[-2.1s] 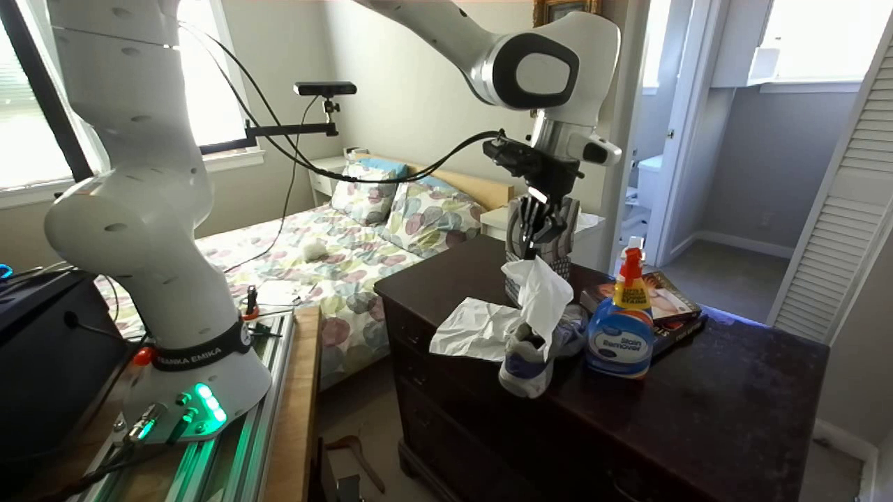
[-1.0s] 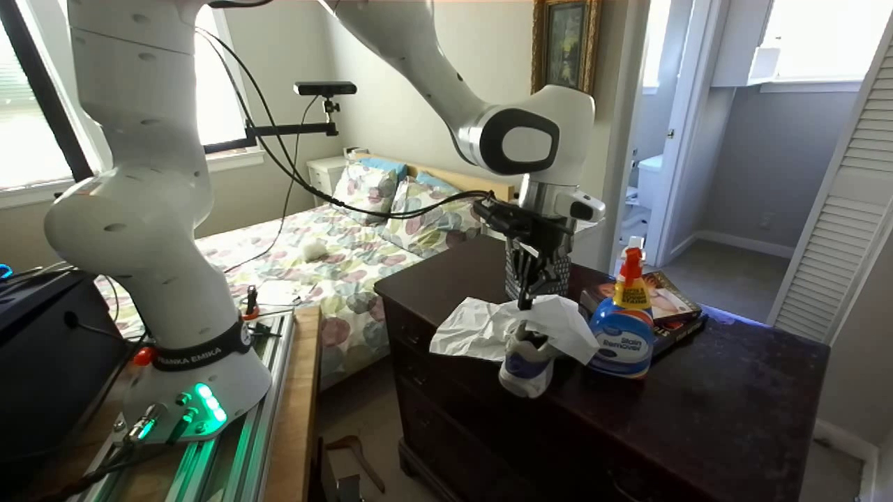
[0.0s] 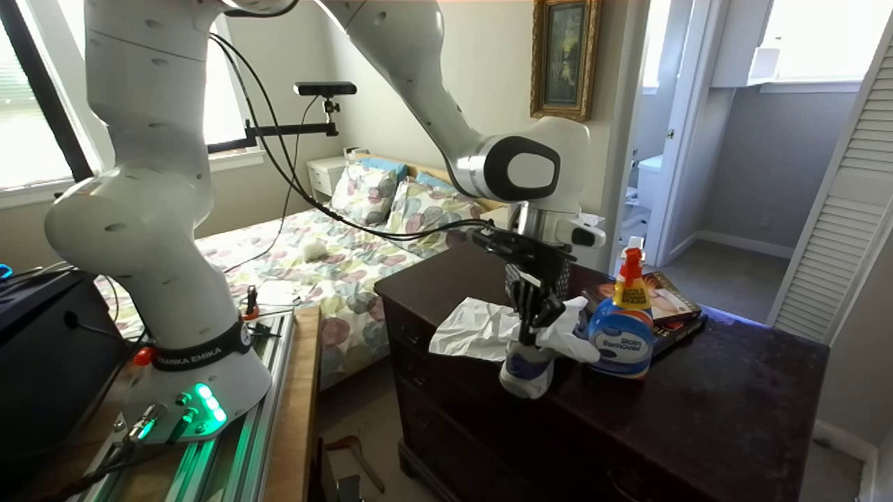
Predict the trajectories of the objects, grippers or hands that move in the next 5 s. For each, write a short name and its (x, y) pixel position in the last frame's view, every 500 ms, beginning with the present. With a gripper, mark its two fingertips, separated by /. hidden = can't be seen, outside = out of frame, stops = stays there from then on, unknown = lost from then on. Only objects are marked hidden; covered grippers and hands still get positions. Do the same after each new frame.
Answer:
white tissue: (565, 335) (560, 334) (552, 330) (551, 331) (550, 333) (549, 335) (551, 335) (548, 329) (546, 332) (547, 337) (553, 336)
gripper: (529, 345)/(526, 343) (542, 345)/(525, 331) (554, 332)/(527, 312) (562, 321)/(542, 308) (575, 321)/(550, 303) (570, 329)/(555, 315) (544, 323)/(543, 321) (544, 317)/(544, 317) (538, 318)/(538, 318) (536, 327)/(536, 327) (540, 333)/(540, 333)

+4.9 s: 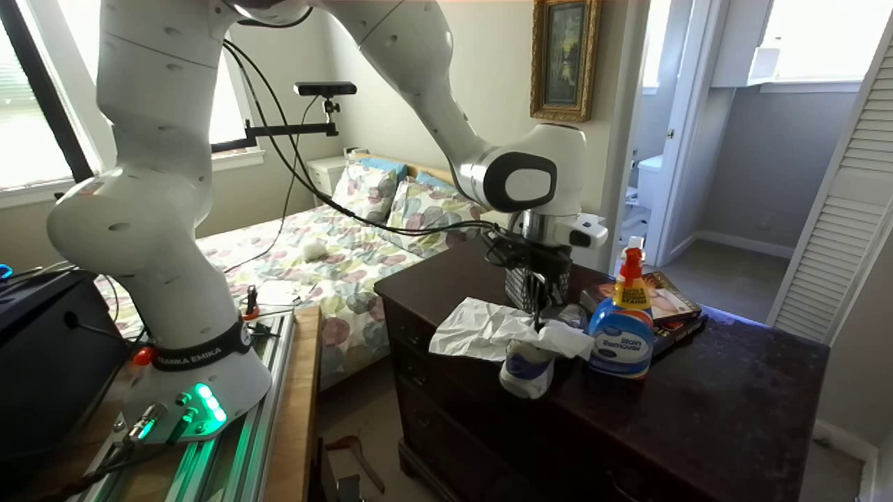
gripper: (540, 332)/(540, 332) (541, 338)/(541, 338) (547, 338)/(544, 333) (557, 340)/(545, 322) (561, 338)/(545, 316) (563, 333)/(548, 312) (562, 327)/(553, 316) (551, 318)/(550, 317) (541, 307)/(541, 307) (542, 311)/(538, 305) (549, 304)/(537, 289)

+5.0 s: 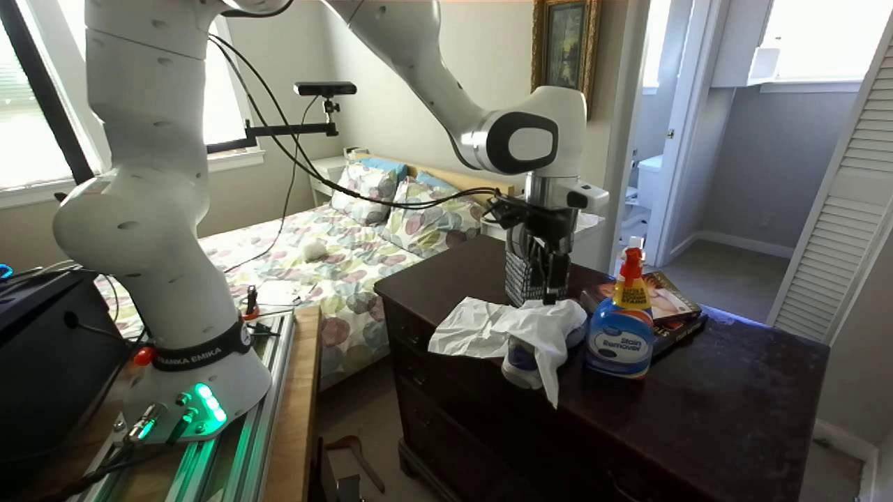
gripper: (549, 304)/(537, 289) (544, 278)/(528, 261) (543, 277)/(527, 260) (531, 274)/(514, 258) (508, 271)/(488, 257) (502, 285)/(479, 271) (508, 285)/(483, 271) (505, 278)/(480, 263) (500, 276)/(478, 261) (491, 275)/(479, 267) (485, 265)/(485, 264)

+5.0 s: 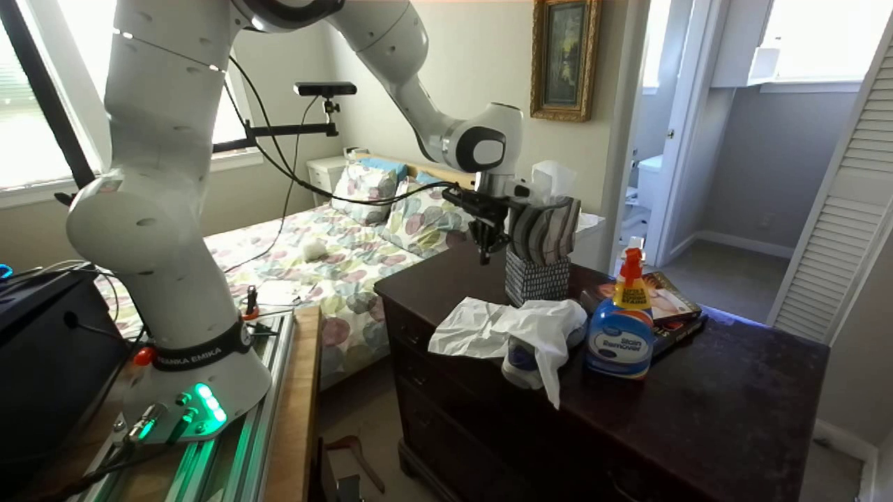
gripper: (485, 265)/(485, 264) (471, 259)/(470, 258) (455, 263)/(455, 263) (453, 258)/(453, 258) (450, 251)/(450, 251) (443, 252)/(443, 252) (442, 247)/(442, 246) (431, 242)/(431, 242) (424, 244)/(424, 244) (431, 263)/(431, 263) (437, 271)/(437, 271)

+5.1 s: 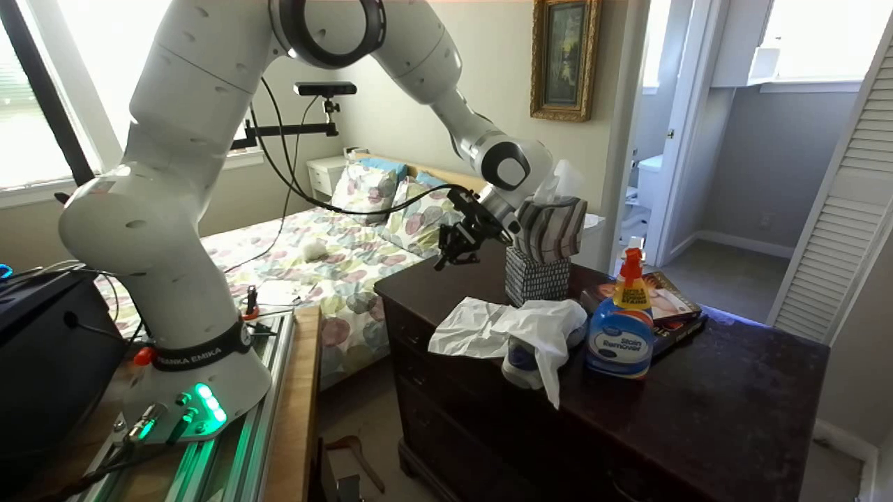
striped fabric tissue holder: (550, 229) (550, 229) (551, 229) (552, 229) (552, 229) (553, 229) (553, 229) (555, 229) (563, 231) (572, 233) (576, 236)
gripper: (438, 271)/(437, 271) (438, 269)/(438, 269) (438, 269)/(437, 269) (449, 269)/(449, 268) (454, 270)/(454, 270) (462, 270)/(461, 270) (472, 272)/(472, 272) (477, 278)/(477, 278) (487, 286)/(487, 286) (496, 292)/(495, 292) (499, 294)/(498, 294)

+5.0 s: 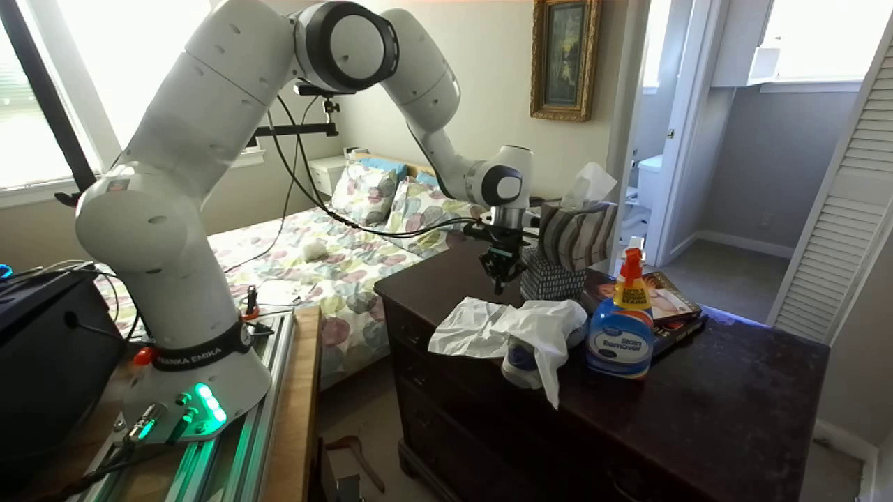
gripper: (499, 294)/(498, 294) (493, 288)/(493, 288) (488, 287)/(488, 287) (485, 289)/(479, 287) (485, 289)/(477, 286) (483, 287)/(463, 280) (467, 302)/(441, 293) (473, 314)/(448, 306) (485, 320)/(460, 313) (491, 323)/(470, 318) (485, 317)/(478, 315)

